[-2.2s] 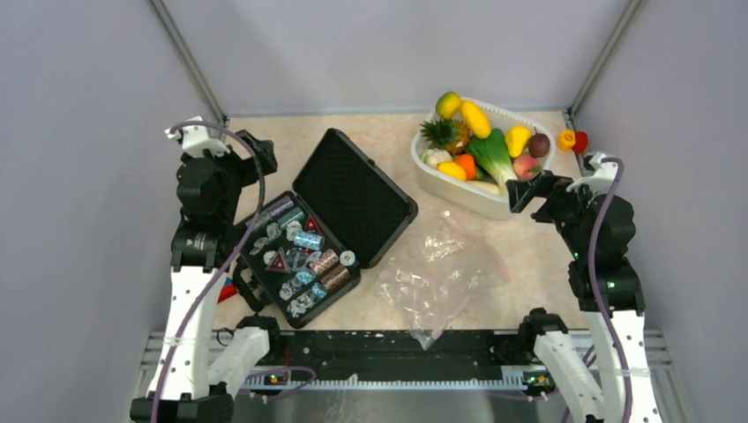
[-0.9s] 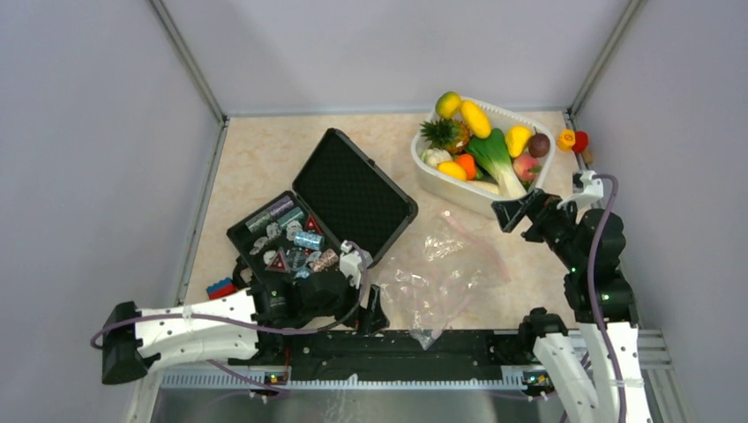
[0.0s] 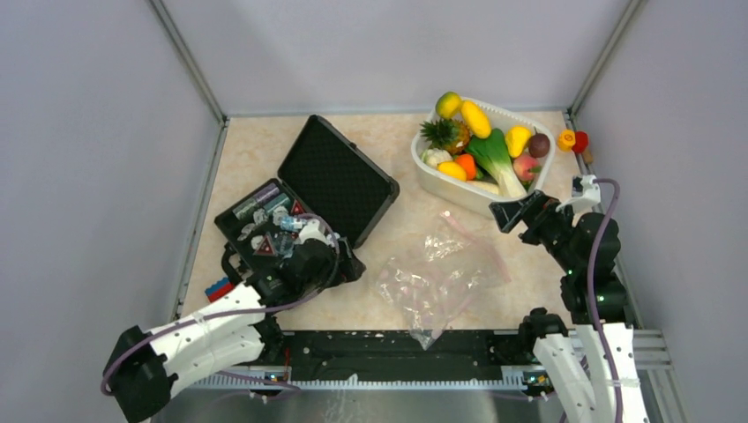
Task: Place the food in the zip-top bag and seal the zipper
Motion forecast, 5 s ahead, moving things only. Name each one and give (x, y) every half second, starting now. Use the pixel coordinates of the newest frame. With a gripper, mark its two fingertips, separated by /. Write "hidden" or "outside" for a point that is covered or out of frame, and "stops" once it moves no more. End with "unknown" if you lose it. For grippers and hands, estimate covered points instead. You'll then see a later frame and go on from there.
open black case of poker chips: (307, 210) (288, 192) stops
clear zip-top bag: (441, 277) (441, 277) (441, 277) (438, 276) (428, 273) (419, 269) (416, 271) stops
robot's left gripper: (333, 273)/(362, 266) (319, 252)/(348, 245) (345, 240)/(369, 246) (368, 264)/(391, 273) (374, 270)/(381, 272) (368, 269)/(371, 270) (363, 265)/(364, 265) (365, 263)/(365, 263) (364, 262)/(364, 262) (364, 261)/(364, 261) (354, 223)/(382, 233)
robot's right gripper: (491, 203)/(519, 211) (484, 213)/(508, 215) (486, 240)/(505, 250) (492, 249)/(508, 265) (476, 248)/(485, 256) (473, 246)/(478, 250) (469, 255)/(480, 264) (463, 257)/(469, 262) (465, 252)/(465, 252) (459, 257)/(459, 257) (462, 248)/(462, 248)

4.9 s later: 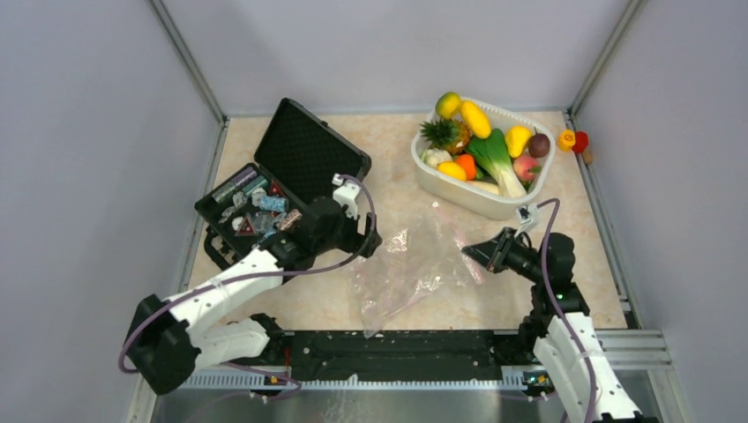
clear zip-top bag: (414, 265) (392, 294) (384, 299) (382, 303) (381, 306) (380, 310) (391, 262) (413, 181) (406, 189) stops
robot's left gripper: (354, 229)/(381, 240) (384, 216)/(408, 221) (401, 227)/(425, 224) (402, 240)/(426, 237) (404, 245)/(422, 243) (412, 244)/(412, 244) (378, 209)/(404, 211) (351, 192)/(382, 192) (362, 210)/(385, 209) (372, 204)/(392, 203) (386, 206)/(398, 205)
robot's right gripper: (462, 248)/(463, 248) (440, 261)/(440, 261) (432, 259)/(433, 259) (428, 259)/(429, 259) (423, 261)/(424, 261) (423, 259)/(423, 259) (435, 240)/(435, 239) (423, 203)/(424, 202) (415, 225)/(416, 224) stops

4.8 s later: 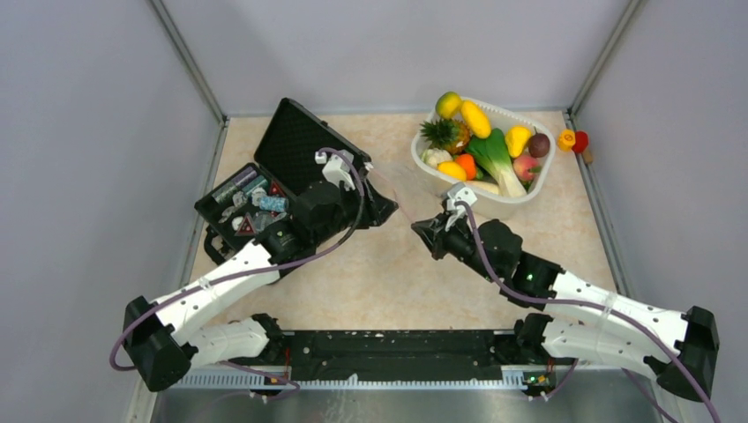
clear zip-top bag: (407, 189) (406, 192) (406, 194) (406, 197) (404, 210) (402, 215) (402, 218) (402, 219) (404, 217) (399, 217) (390, 216)
robot's left gripper: (382, 206)/(396, 204) (390, 209)/(407, 208) (400, 211)/(406, 210) (404, 215)/(404, 215) (395, 227)/(395, 227) (397, 236)/(397, 236) (397, 236)/(397, 236) (396, 234)/(396, 234) (375, 224)/(392, 229) (375, 224)/(393, 226) (362, 227)/(363, 227)
robot's right gripper: (412, 224)/(413, 224) (415, 227)/(416, 227) (415, 228)/(416, 228) (408, 239)/(415, 234) (420, 222)/(430, 215) (388, 217)/(398, 210) (390, 218)/(398, 213) (391, 215)/(392, 214) (401, 211)/(401, 211) (393, 209)/(394, 209) (393, 209)/(394, 209)

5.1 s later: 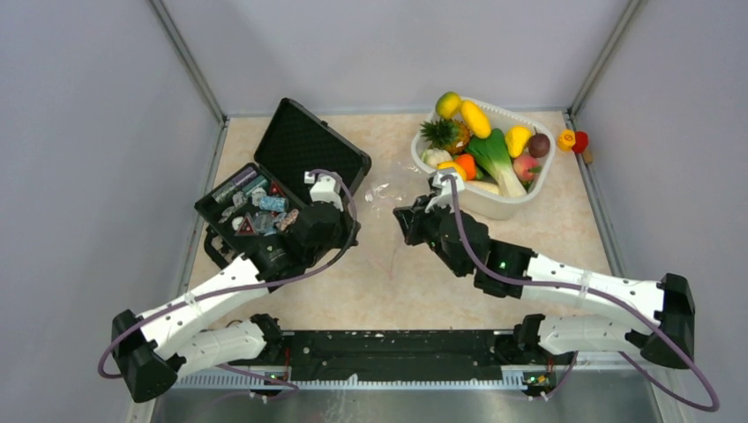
clear zip-top bag: (388, 214) (367, 206) (380, 236) (389, 229) (394, 223) (394, 221) (393, 218) (393, 223) (394, 232) (391, 218) (387, 212)
robot's left gripper: (358, 224)/(358, 224) (359, 194)/(359, 194) (379, 233)/(379, 233) (396, 219)/(396, 219) (403, 214)/(403, 214) (399, 218)/(407, 219) (394, 229)/(394, 229) (383, 218)/(383, 218) (393, 241)/(393, 241) (387, 216)/(387, 216) (379, 209)/(379, 209)
robot's right gripper: (395, 209)/(396, 209) (386, 208)/(387, 208) (400, 214)/(401, 214) (411, 219)/(426, 216) (414, 223)/(418, 222) (415, 218)/(416, 218) (415, 218)/(416, 218) (417, 229)/(418, 229) (424, 231)/(425, 231) (429, 222)/(430, 222) (422, 220)/(427, 219)

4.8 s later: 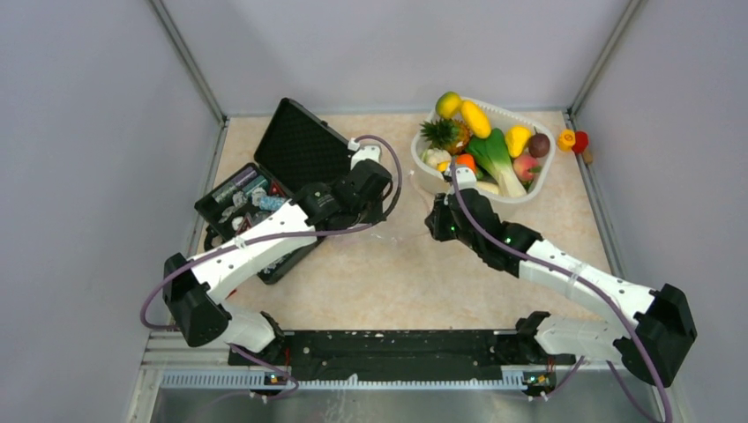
robot's right gripper: (426, 220)/(430, 219) (422, 213)/(438, 209) (469, 179)/(486, 183) (474, 143)/(493, 149) (442, 100)/(466, 114) (443, 103)/(465, 121) (432, 125)/(453, 141) (427, 129)/(438, 140) (444, 148)/(450, 153) (455, 155)/(462, 161) (440, 117)/(459, 131)

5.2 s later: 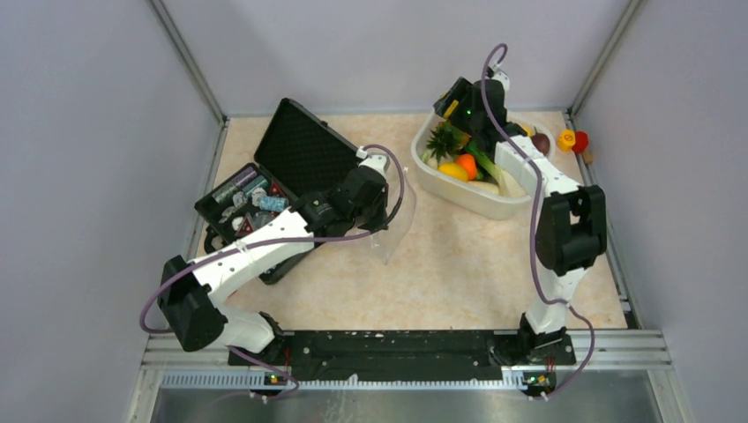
green-yellow mango: (450, 106) (450, 106) (452, 109) (468, 123) (455, 156) (416, 189) (393, 212) (365, 232) stops
robot's right gripper: (436, 106)/(457, 118) (439, 106)/(465, 119) (442, 103)/(460, 114) (454, 115)/(471, 125) (458, 153)/(476, 159) (409, 195)/(422, 187) (398, 205)/(415, 196) (406, 195)/(427, 185) (460, 164)/(481, 175) (454, 122)/(471, 141) (437, 135)/(452, 154)

